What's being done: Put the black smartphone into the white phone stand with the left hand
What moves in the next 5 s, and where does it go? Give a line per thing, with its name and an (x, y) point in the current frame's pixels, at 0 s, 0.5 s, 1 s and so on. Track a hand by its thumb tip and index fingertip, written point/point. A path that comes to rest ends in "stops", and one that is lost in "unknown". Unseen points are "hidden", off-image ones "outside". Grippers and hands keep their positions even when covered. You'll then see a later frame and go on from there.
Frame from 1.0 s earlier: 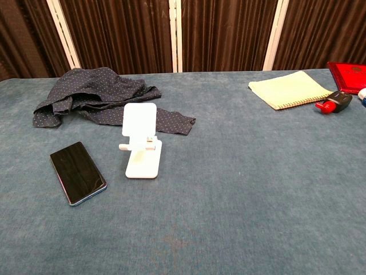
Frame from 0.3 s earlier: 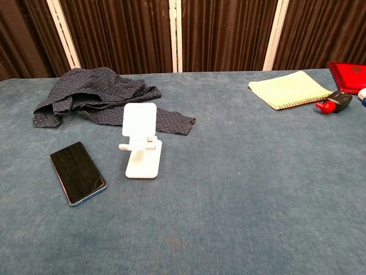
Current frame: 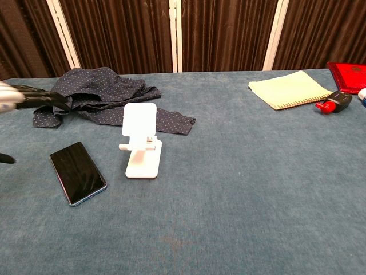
black smartphone: (77, 172) (77, 172) (77, 172) (77, 172) (75, 164) (69, 143) (83, 93) (122, 82) (133, 93) (138, 99) (139, 101)
left robot hand: (14, 161)/(69, 109) (41, 176)/(92, 142) (50, 188)/(102, 157) (56, 192)/(104, 164) (58, 184)/(102, 158) (55, 162)/(94, 136) (69, 111)/(106, 89) (103, 95)/(145, 90) (112, 105)/(155, 107) (116, 111)/(161, 113) (117, 113)/(163, 116)

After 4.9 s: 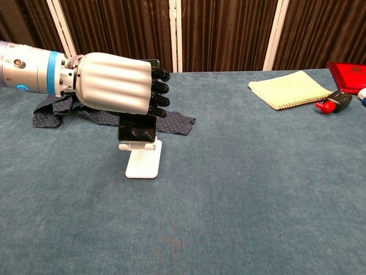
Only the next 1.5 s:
black smartphone: (139, 101) (137, 104) (138, 109) (138, 109)
left robot hand: (118, 113)/(163, 116) (116, 115)/(161, 119) (111, 113)/(173, 119) (101, 84)/(166, 53)

